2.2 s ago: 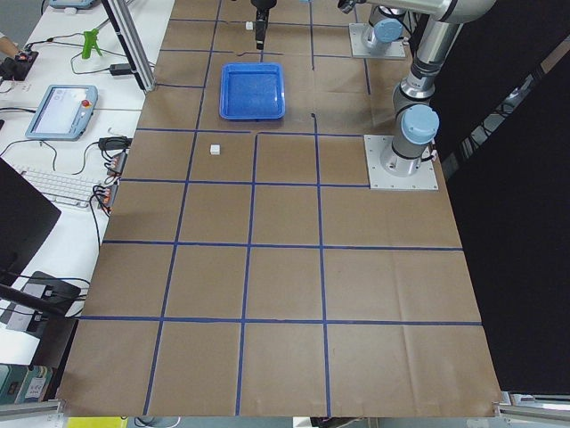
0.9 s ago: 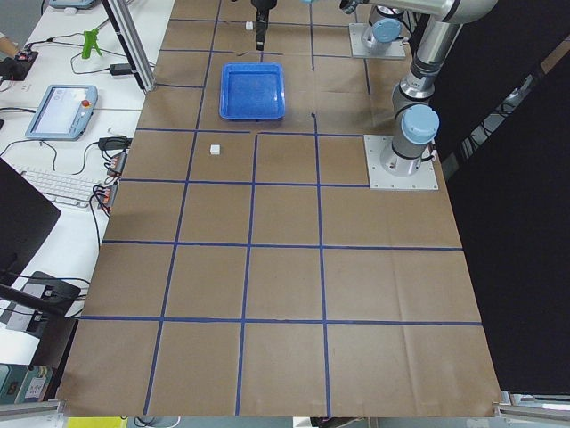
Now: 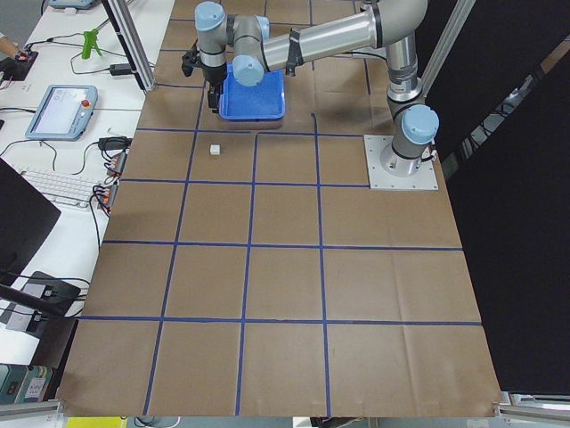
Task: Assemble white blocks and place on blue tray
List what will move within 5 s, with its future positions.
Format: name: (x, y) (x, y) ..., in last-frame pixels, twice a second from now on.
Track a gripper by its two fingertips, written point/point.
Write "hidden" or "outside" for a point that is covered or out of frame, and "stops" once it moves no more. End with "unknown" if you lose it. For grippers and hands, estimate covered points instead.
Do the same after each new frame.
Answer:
white block: (215, 150) (215, 150) (215, 150) (215, 148) (222, 128) (229, 105) (236, 95) (250, 93) (256, 94) stops
white block: hidden hidden (249, 26) (249, 26) (249, 26) (249, 26) (248, 13) (248, 8) stops
robot's left gripper: (216, 115)/(221, 97) (214, 145)/(218, 128) (212, 154)/(217, 137) (214, 154)/(217, 143) (211, 147)/(214, 141) (222, 113)/(228, 108) (242, 92)/(250, 91) (251, 94)/(259, 94) (254, 95)/(262, 95) (256, 96)/(264, 96) (250, 93)/(265, 93)
robot's right gripper: outside (261, 11)/(244, 10) (260, 24)/(243, 22) (261, 27)/(245, 26) (259, 28)/(246, 27) (254, 28)/(248, 27) (252, 20)/(246, 19) stops

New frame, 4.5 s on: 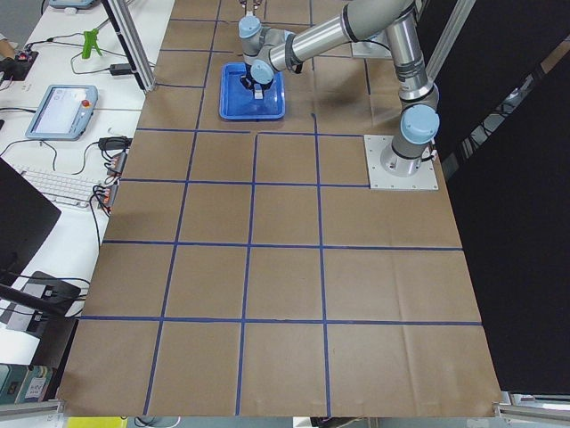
white block: (249, 6) (250, 6) (249, 13) (249, 26) (250, 47) (251, 68) (254, 79) (257, 88) stops
robot's left gripper: (256, 96)/(264, 96) (250, 93)/(265, 93) (251, 75)/(270, 74) (269, 58)/(290, 51) (268, 54)/(287, 40) (264, 54)/(270, 38) (267, 52)/(267, 35) stops
robot's right gripper: (255, 18)/(248, 18) (255, 19)/(249, 18) (255, 20)/(248, 19) (254, 30)/(247, 30) (255, 52)/(247, 51) (258, 71)/(250, 71) (258, 85)/(251, 84) (263, 90)/(255, 90) stops

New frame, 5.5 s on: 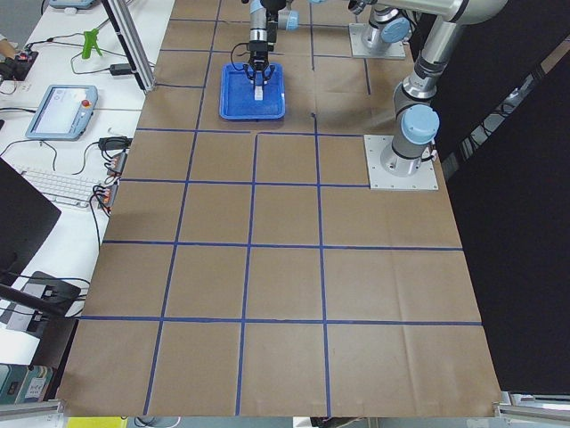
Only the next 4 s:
robot's right gripper: (264, 93)/(256, 92) (265, 93)/(256, 92) (266, 92)/(255, 92) (265, 86)/(246, 84) (259, 65)/(241, 61) (260, 31)/(247, 24) (269, 1)/outside outside outside

